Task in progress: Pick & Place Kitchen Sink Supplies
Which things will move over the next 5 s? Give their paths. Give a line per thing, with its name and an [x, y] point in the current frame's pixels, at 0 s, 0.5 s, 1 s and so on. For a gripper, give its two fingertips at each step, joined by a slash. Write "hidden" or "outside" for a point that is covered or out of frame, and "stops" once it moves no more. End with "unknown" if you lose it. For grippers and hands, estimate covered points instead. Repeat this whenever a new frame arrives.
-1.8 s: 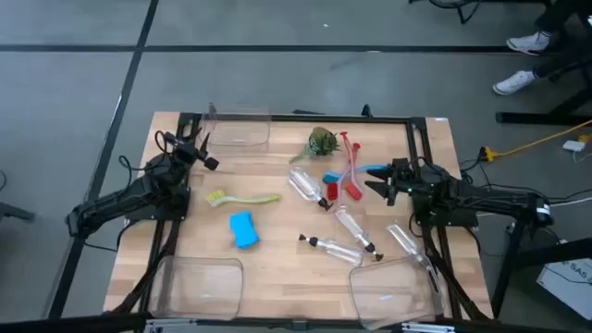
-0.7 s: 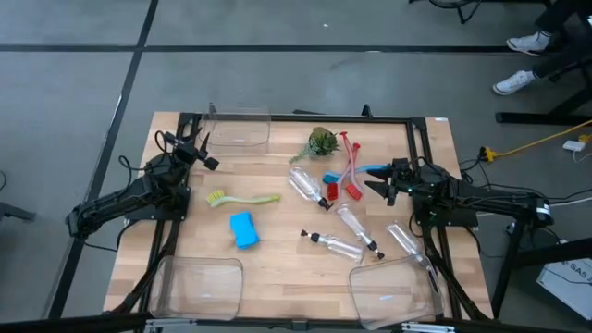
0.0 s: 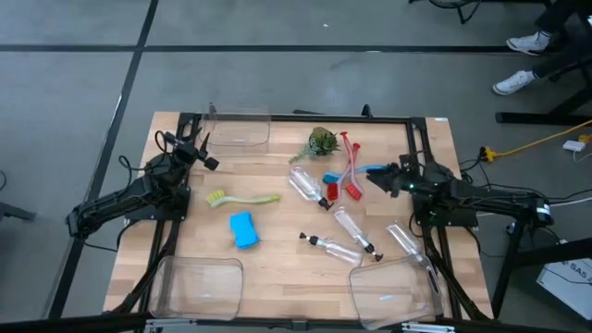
red dish brush: [352, 166] [352, 166] [352, 166] [352, 166] [352, 166] [352, 166] [351, 166] [352, 167] [356, 166] [357, 159] [350, 152]
robot's right gripper: [366, 176]/[367, 172] [369, 173]/[370, 158] [349, 152]/[357, 138] [350, 179]/[363, 168] [343, 188]/[357, 178] [341, 177]/[354, 170] [347, 168]/[360, 162] [349, 163]/[357, 160] [352, 160]/[355, 159] [358, 148]/[361, 147] [358, 132]/[360, 132]

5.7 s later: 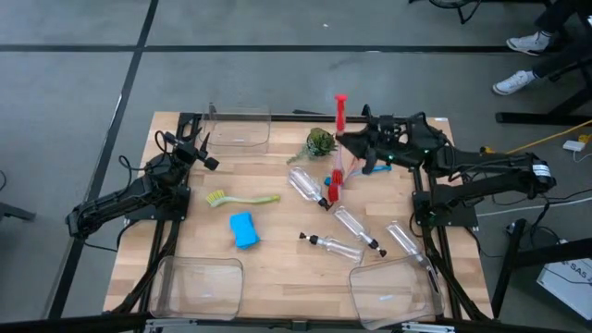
red dish brush: [339, 142] [346, 189] [382, 261] [401, 309] [396, 302] [391, 295] stops
robot's right gripper: [335, 137]/[336, 135] [342, 190]/[341, 186] [376, 263]/[372, 259] [396, 308]/[392, 304] [392, 298]/[389, 294] [389, 290]/[387, 285] [388, 291]/[387, 286] [384, 290]/[382, 286] [384, 295]/[382, 291] [389, 302]/[383, 288] [380, 277]/[375, 263]

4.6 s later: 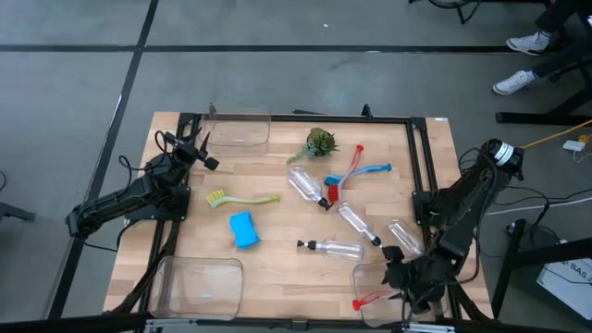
wide clear pump bottle: [309, 188] [309, 188] [309, 188] [309, 188] [309, 188] [309, 188] [304, 191] [299, 194] [296, 196] stops
robot's right gripper: [388, 299]/[382, 285] [376, 271]/[371, 256] [349, 233]/[347, 217] [341, 182]/[341, 169] [345, 184]/[342, 172] [346, 184]/[343, 173] [340, 180]/[339, 177] [334, 177]/[334, 177] [335, 178]/[335, 176] [335, 186]/[333, 174] [335, 189]/[333, 179]

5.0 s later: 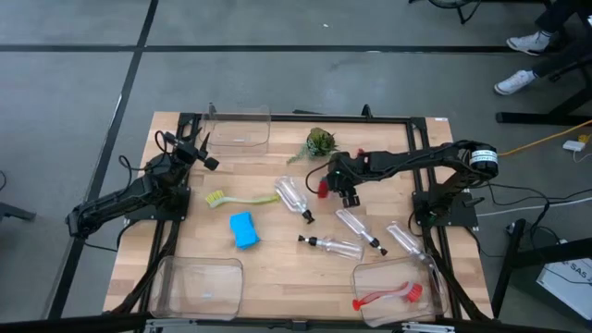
red dish brush: [339, 174] [338, 173] [336, 170] [324, 167] [305, 174] [305, 211] [334, 268] [359, 279] [383, 279] stops
blue dish brush: hidden [356, 171] [355, 172] [353, 183] stops
robot's right gripper: [335, 189]/[333, 179] [331, 187]/[329, 179] [325, 180]/[324, 176] [314, 172]/[315, 169] [290, 166]/[291, 162] [289, 215]/[289, 210] [319, 271]/[317, 265] [357, 280]/[356, 274] [373, 276]/[373, 271] [376, 280]/[375, 274] [375, 285]/[375, 276]

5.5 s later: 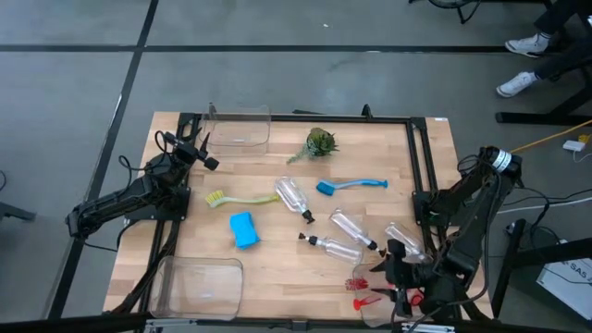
blue dish brush: [352, 185] [352, 185] [352, 185] [352, 185] [352, 185] [352, 185] [349, 185] [346, 192] [350, 208] [353, 221] [356, 223]
robot's right gripper: [369, 289]/[369, 271] [344, 273]/[344, 256] [323, 225]/[327, 211] [324, 193]/[329, 180] [342, 185]/[347, 174] [349, 184]/[350, 173] [348, 185]/[348, 182] [336, 188]/[336, 186] [332, 202]/[332, 199] [348, 223]/[348, 220] [355, 222]/[355, 219]

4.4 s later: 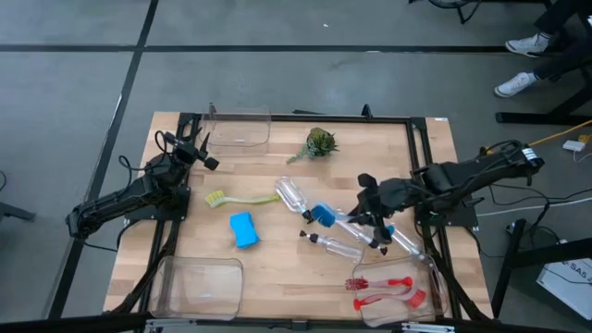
blue dish brush: [352, 221] [356, 222] [359, 224] [363, 231] [367, 239] [372, 250] [380, 273] [385, 287] [385, 286] [381, 283] [381, 283]
robot's right gripper: [348, 220]/[347, 218] [354, 224]/[354, 221] [354, 225]/[354, 222] [362, 229]/[361, 226] [363, 239]/[361, 236] [365, 247]/[364, 245] [375, 276]/[374, 273] [379, 289]/[376, 282] [376, 285]/[370, 268] [374, 264]/[368, 245] [347, 232]/[347, 214]

